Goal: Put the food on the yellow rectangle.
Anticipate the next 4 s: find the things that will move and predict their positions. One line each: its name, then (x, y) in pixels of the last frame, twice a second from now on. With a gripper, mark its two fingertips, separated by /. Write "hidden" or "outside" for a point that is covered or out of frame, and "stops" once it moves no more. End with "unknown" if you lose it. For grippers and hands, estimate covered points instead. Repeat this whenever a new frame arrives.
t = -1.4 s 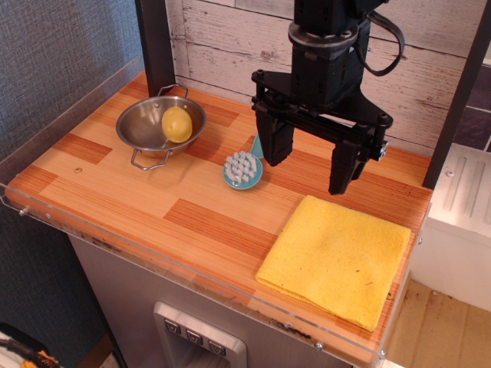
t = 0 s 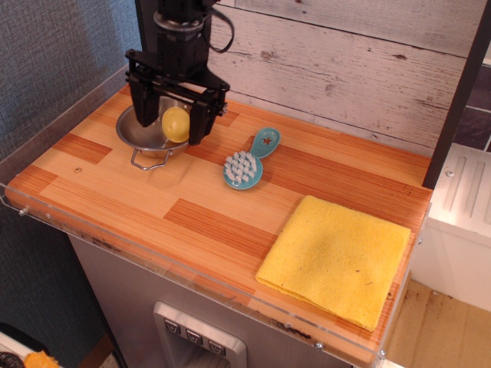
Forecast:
yellow toy potato: (176, 124) (176, 124) (152, 121) (187, 124) (222, 127) (258, 130) (287, 159) (314, 196) (352, 240)
black robot gripper: (147, 124)/(195, 143) (134, 125)/(181, 142) (127, 121)/(170, 134) (158, 125)/(208, 140) (190, 129)/(245, 145) (222, 133)/(283, 151) (249, 163)/(313, 183) (276, 200)/(342, 223) (275, 190)/(343, 214)

